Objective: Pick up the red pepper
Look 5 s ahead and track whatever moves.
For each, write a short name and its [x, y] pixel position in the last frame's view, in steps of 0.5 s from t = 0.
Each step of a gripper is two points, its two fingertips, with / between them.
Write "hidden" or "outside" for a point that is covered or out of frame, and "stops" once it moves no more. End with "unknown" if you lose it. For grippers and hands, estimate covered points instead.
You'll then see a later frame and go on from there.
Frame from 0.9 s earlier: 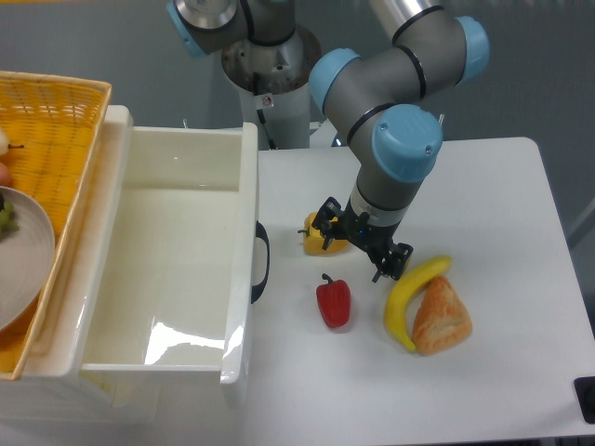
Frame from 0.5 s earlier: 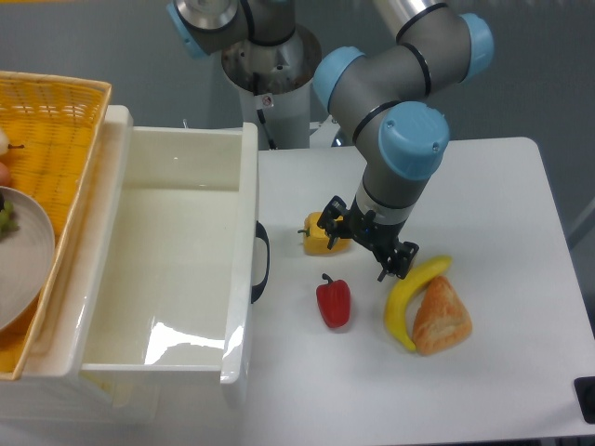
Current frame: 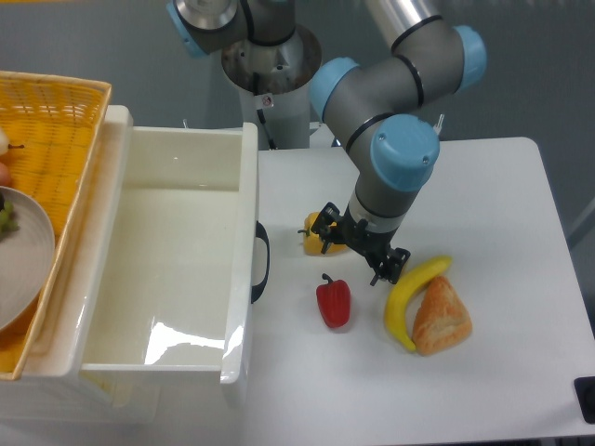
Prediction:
red pepper: [334, 303] [334, 303] [334, 303] [334, 303] [334, 303] [336, 304] [341, 304] [348, 302] [354, 299] [362, 292] [364, 281]
gripper: [373, 279]/[328, 249] [372, 286]/[324, 265] [374, 300]/[324, 288] [370, 303]/[321, 296] [365, 308]/[316, 301] [364, 309]/[316, 302] [357, 311]/[323, 306] [359, 313]/[330, 309] [364, 311]/[336, 304] [376, 299]/[349, 288] [375, 291]/[352, 274]

